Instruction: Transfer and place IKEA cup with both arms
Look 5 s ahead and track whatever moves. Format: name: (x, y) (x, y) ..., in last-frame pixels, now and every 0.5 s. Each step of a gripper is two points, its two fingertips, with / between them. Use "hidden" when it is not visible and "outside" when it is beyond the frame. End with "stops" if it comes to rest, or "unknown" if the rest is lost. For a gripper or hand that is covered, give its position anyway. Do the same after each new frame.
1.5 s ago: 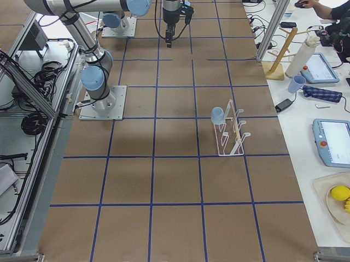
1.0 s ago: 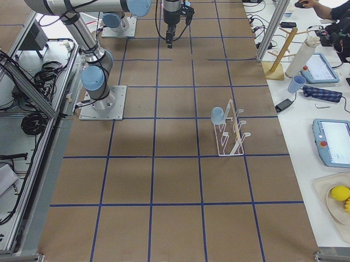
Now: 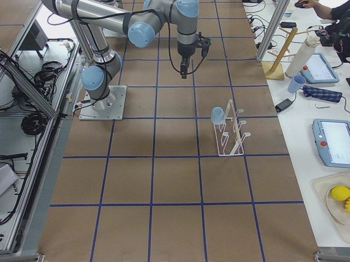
robot's right gripper: (187, 64)/(184, 77) (195, 82)/(194, 96) (205, 95)/(208, 109) (209, 101)/(214, 116) (211, 104)/(217, 118) (213, 107)/(219, 121) (214, 107)/(220, 120) (214, 106)/(220, 119) (213, 107)/(219, 119) (215, 108)/(219, 118) (216, 106)/(221, 116)

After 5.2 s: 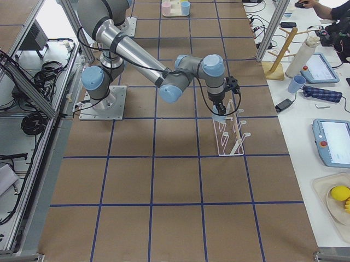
light blue cup: (219, 113) (214, 95) (209, 77) (206, 57) (206, 33) (205, 9) (204, 4) (202, 6) (200, 6) stops
robot's left gripper: outside outside outside outside (177, 2)/outside outside (195, 3)/outside (196, 15)/(202, 2) (193, 19)/(199, 6) (189, 18)/(194, 7) (191, 15)/(196, 5)
robot's right gripper: (216, 105)/(220, 114) (212, 96)/(216, 105) (205, 74)/(211, 82) (201, 36)/(205, 47) (200, 2)/(200, 16) outside/(199, 9) (203, 2)/(198, 14) (201, 4)/(197, 15) stops

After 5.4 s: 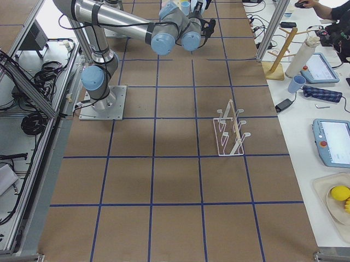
light blue cup: (199, 4) (199, 3) (199, 4) (199, 4) (199, 4) (203, 7) (204, 10) (200, 10) hidden hidden hidden
robot's left gripper: (195, 14)/(198, 7) (198, 12)/(199, 8) (198, 11)/(198, 11) (197, 11)/(198, 10) (197, 10)/(198, 9) (202, 9)/(202, 9) (204, 16)/(204, 16) (196, 4)/(196, 4) outside outside outside
robot's right gripper: (199, 3)/(195, 15) (199, 3)/(195, 14) (199, 2)/(195, 14) (199, 2)/(195, 13) (203, 2)/(196, 19) (205, 15)/(197, 32) (194, 26)/(186, 43) (181, 36)/(174, 49) (180, 39)/(175, 51) stops

